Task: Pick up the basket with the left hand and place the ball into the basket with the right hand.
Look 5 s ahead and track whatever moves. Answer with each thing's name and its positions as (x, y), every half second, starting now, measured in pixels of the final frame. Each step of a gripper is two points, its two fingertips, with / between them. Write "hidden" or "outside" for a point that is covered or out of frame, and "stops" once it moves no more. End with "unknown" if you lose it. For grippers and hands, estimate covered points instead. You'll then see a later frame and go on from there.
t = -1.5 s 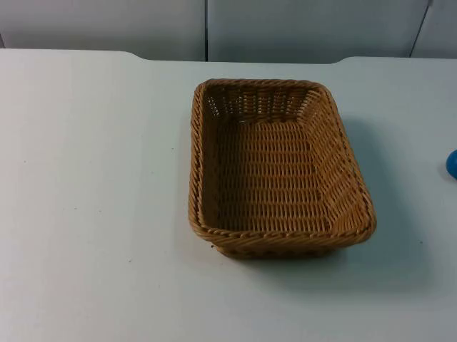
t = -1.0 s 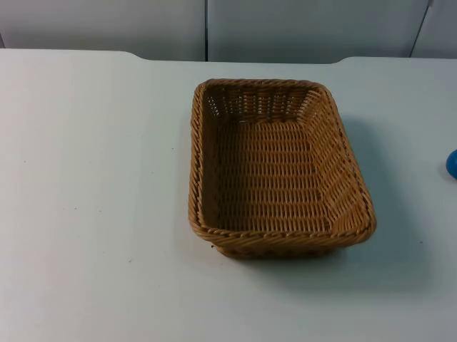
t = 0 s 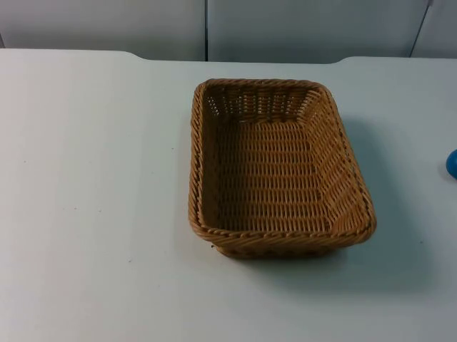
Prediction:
brown wicker basket: (276, 169) (276, 169) (276, 169) (276, 169) (276, 169) (276, 169) (276, 169) (278, 169) (288, 170) (289, 176) (268, 144)
robot's left gripper: outside outside outside (77, 36)/(136, 15) (156, 118)/(208, 104) (188, 160)/(239, 146) (190, 168)/(240, 154) (208, 169)/(252, 156) (225, 179)/(242, 173) (229, 176)/(236, 173) (199, 150)/(206, 146)

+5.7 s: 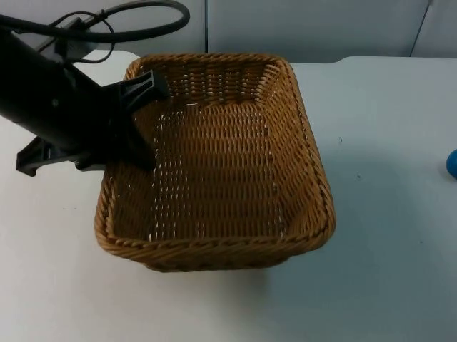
brown wicker basket: (214, 165) (209, 174) (204, 183) (201, 187) stops
robot's left gripper: (144, 169)/(152, 165) (129, 179)/(137, 175) (130, 181)/(138, 177) stops
robot's right gripper: outside outside outside outside outside outside (442, 160)/outside (437, 170)/outside (442, 170)/outside outside outside

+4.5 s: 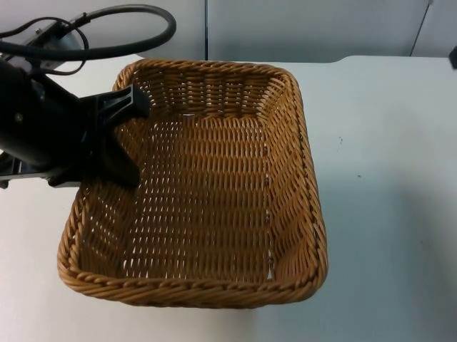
brown wicker basket: (199, 187) (200, 186) (201, 185) (202, 186) (202, 186) (202, 187) (202, 187) (203, 188) (202, 189) (203, 188) (211, 177)
blue ball: hidden hidden hidden hidden (238, 107) (231, 120) (229, 122) (230, 129) (231, 130) (232, 127) (230, 116)
robot's left gripper: (128, 184)/(136, 180) (129, 182)/(138, 178) (129, 182)/(138, 178) (129, 182)/(138, 178) (130, 183)/(138, 179) (130, 183)/(138, 179) (130, 183)/(138, 179) (130, 183)/(138, 179) (130, 184)/(138, 180) (130, 184)/(138, 180) (137, 173)/(145, 169)
robot's right gripper: outside outside outside (231, 66)/(262, 59) (207, 120)/(236, 114) (202, 125)/(231, 119) (202, 128)/(231, 122) (200, 128)/(232, 121) (199, 128)/(235, 119) (207, 82)/(251, 70) outside

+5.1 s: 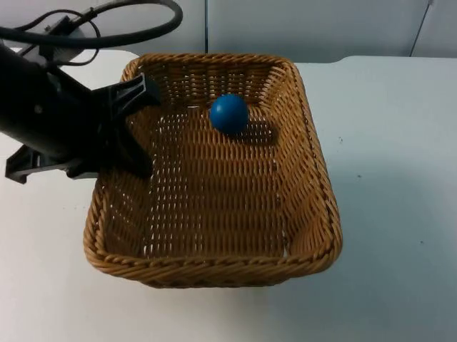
brown wicker basket: (214, 174) (278, 180) (276, 203) stops
blue ball: (229, 114) (247, 127) (251, 152) (253, 153) (281, 155) stops
robot's left gripper: (144, 174)/(152, 170) (207, 183)/(215, 179) (208, 213)/(216, 209) (204, 216)/(222, 207) (204, 225)/(235, 209) (169, 157)/(205, 145) outside outside outside stops

